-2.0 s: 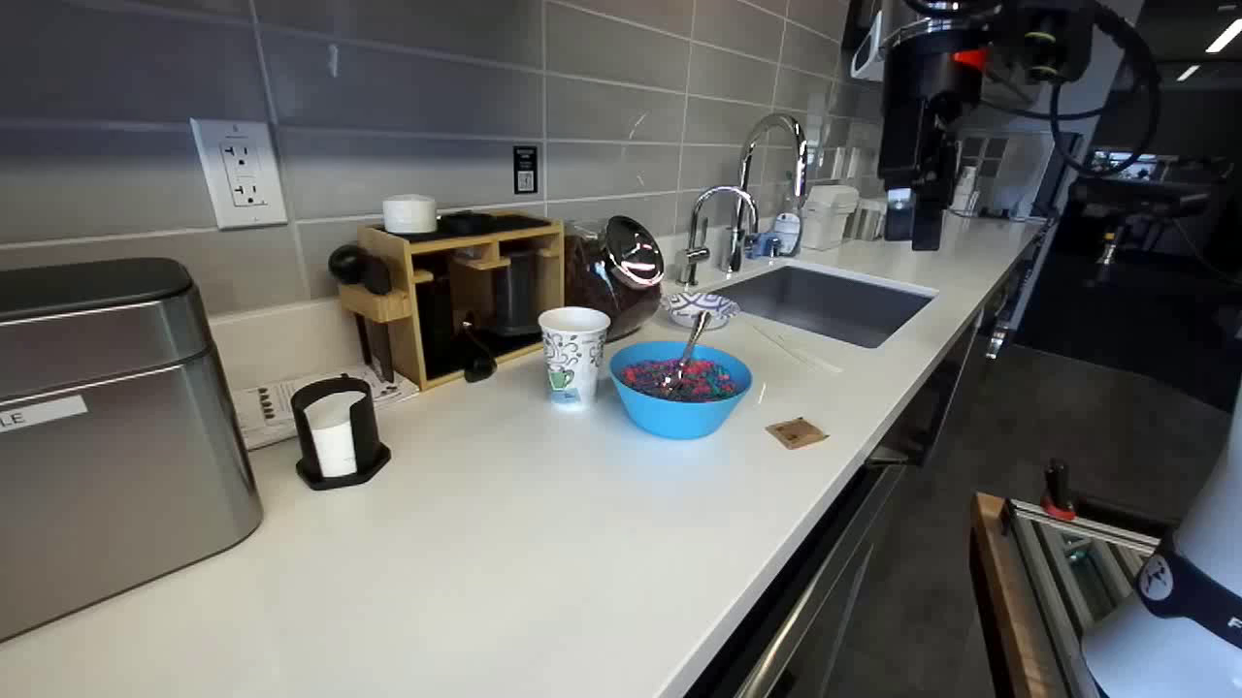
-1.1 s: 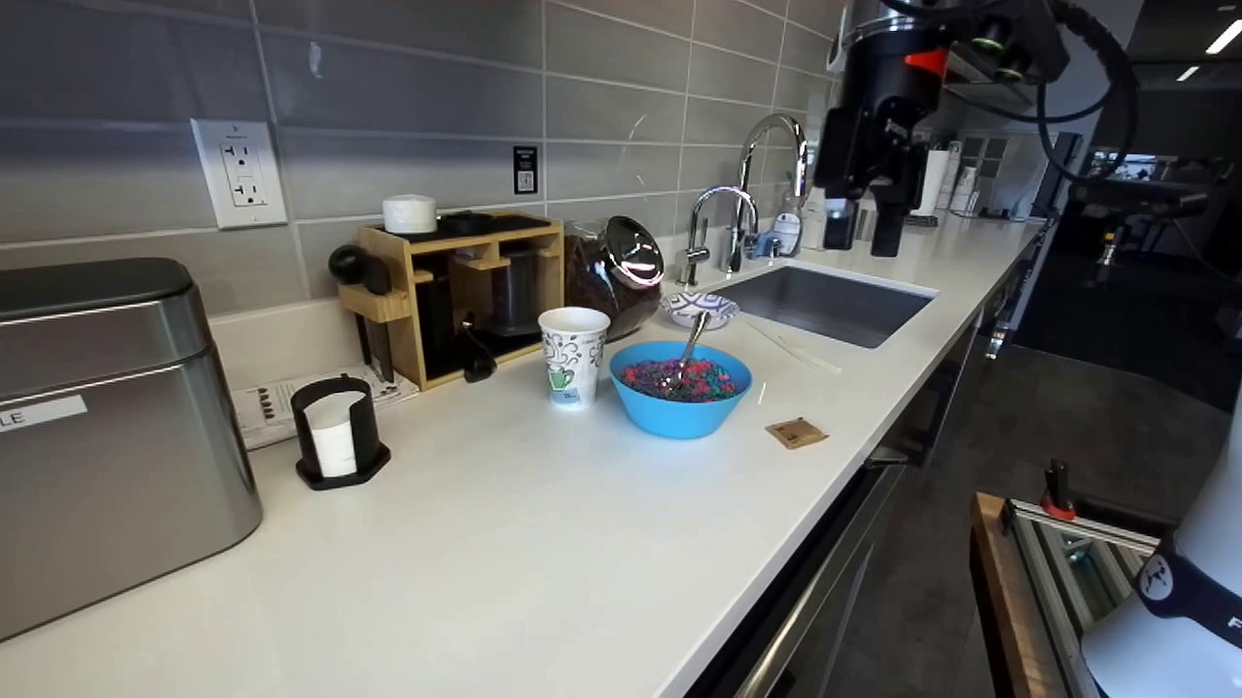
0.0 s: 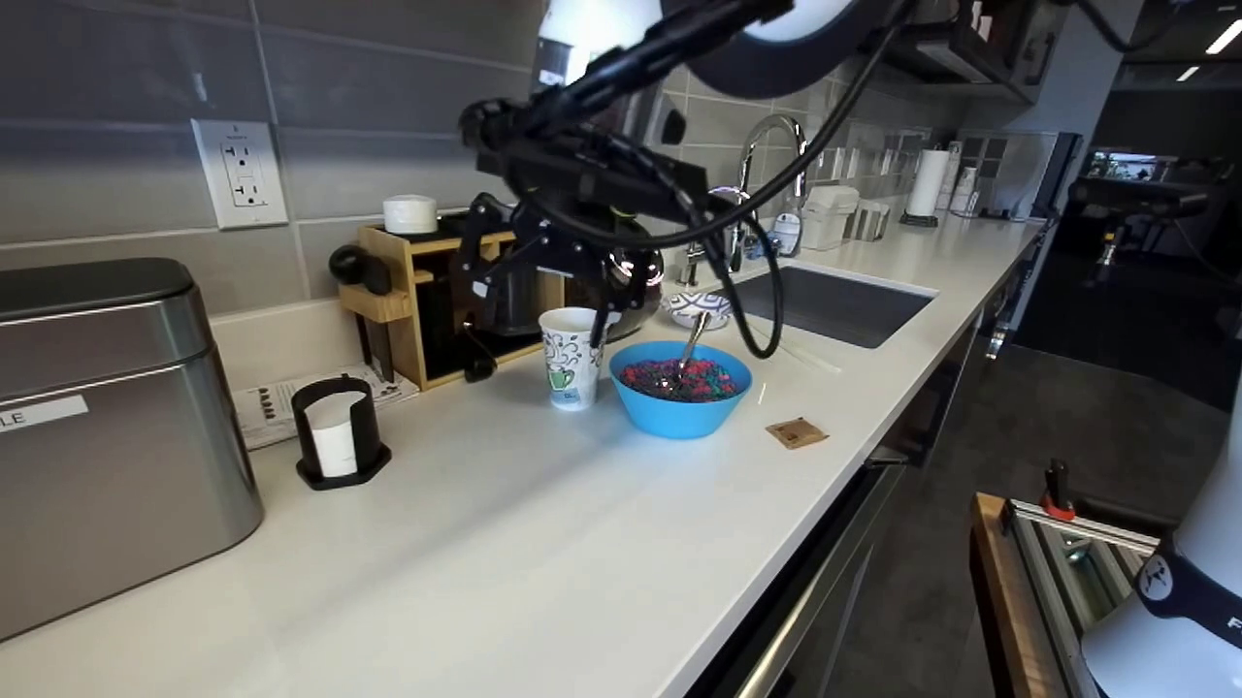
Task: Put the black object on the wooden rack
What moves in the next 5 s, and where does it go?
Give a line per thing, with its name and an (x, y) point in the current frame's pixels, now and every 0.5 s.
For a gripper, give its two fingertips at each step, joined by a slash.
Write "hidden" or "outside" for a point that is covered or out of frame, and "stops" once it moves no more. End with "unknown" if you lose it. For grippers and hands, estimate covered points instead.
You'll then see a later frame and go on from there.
black holder with white paper filters: (340, 432) (340, 432) (340, 432) (340, 432) (340, 432) (333, 431) (322, 428) (352, 396) (408, 345) (464, 293) (497, 260)
gripper: (590, 341)/(493, 322) (493, 358)/(396, 343) (472, 363)/(376, 349) (449, 384)/(356, 367) (408, 400)/(340, 389) (374, 393)/(349, 389) (363, 398)/(360, 398) (371, 388)/(371, 388) (436, 298)/(436, 298) (505, 240)/(505, 240) (516, 240)/(516, 240)

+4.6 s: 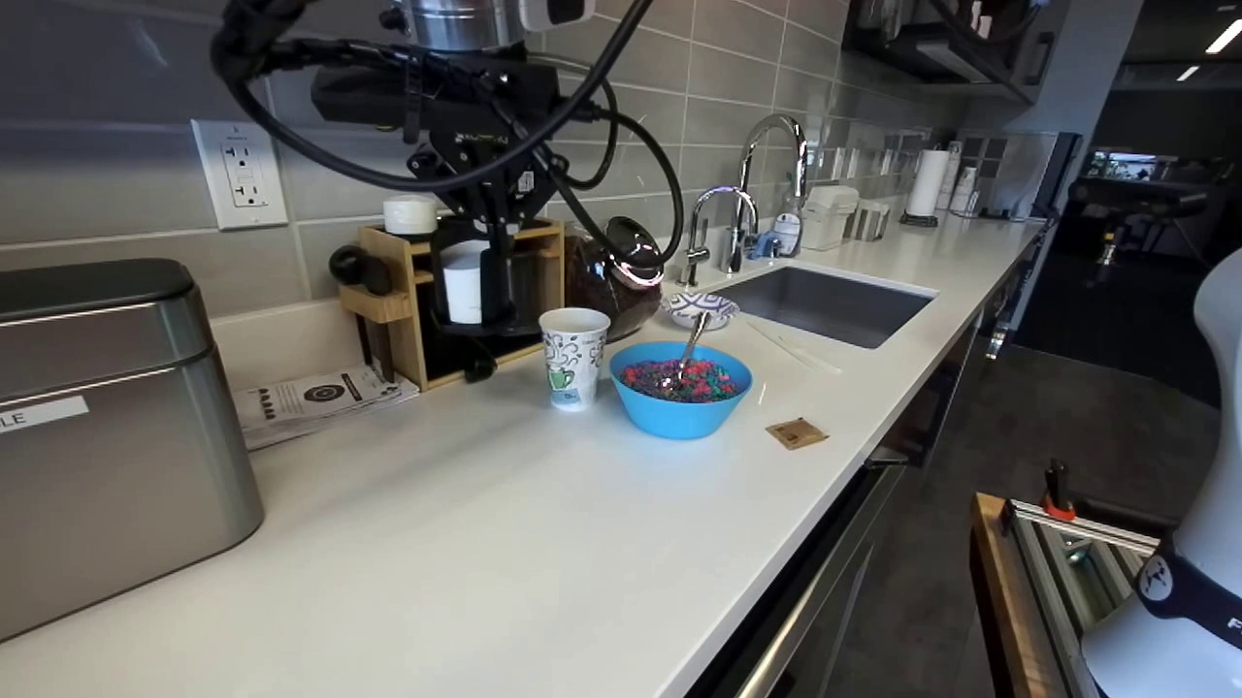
black holder with white paper filters: (475, 283) (503, 255) (530, 226) (554, 199) (542, 190) (529, 183) (522, 190) (520, 193) (523, 194) (525, 192) (509, 188)
gripper: (504, 246)/(504, 246) (527, 231)/(527, 231) (581, 194)/(581, 194) (580, 177)/(580, 177) (563, 162)/(563, 162) (556, 163)/(556, 163) (548, 171)/(548, 171) (543, 174)/(543, 174) (547, 179)/(531, 171) (543, 181)/(525, 171) (532, 178)/(532, 178)

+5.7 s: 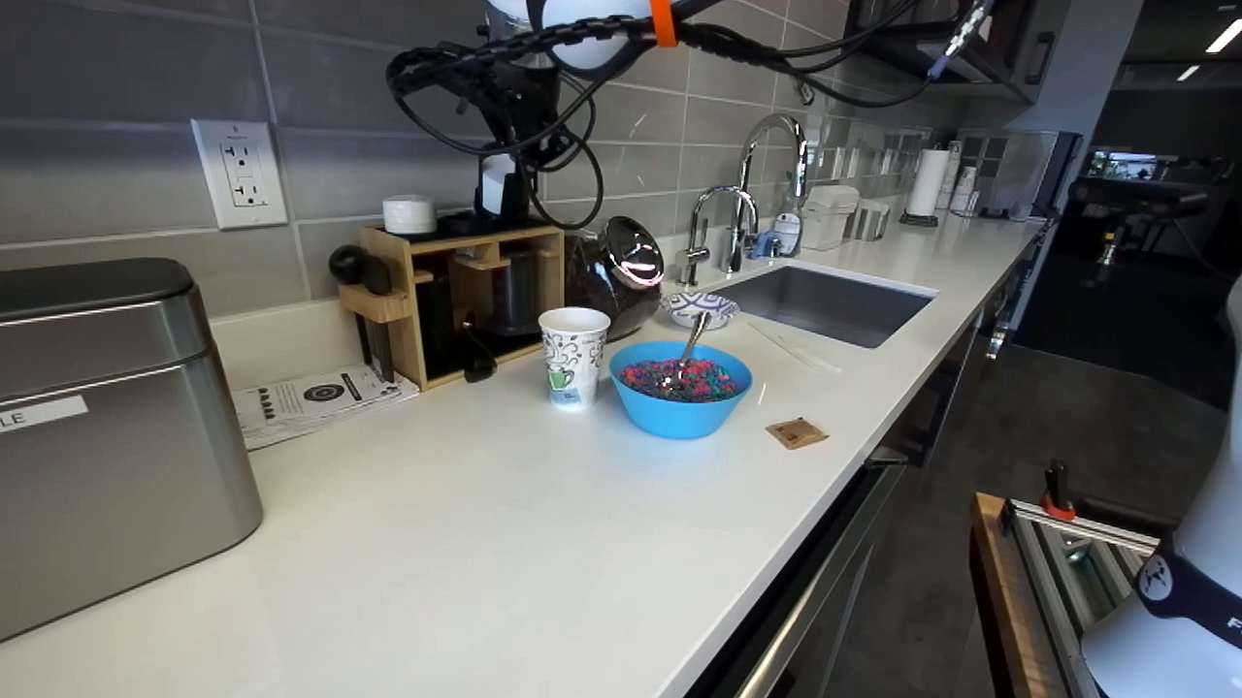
gripper: (525, 177)/(525, 177) (520, 170)/(520, 170) (527, 173)/(527, 173) (529, 181)/(526, 179) (534, 182)/(521, 174) (535, 177)/(516, 166) (528, 167)/(508, 154) (530, 159)/(487, 136) (597, 175)/(525, 165) (654, 197)/(574, 208) (768, 154)/(675, 181)

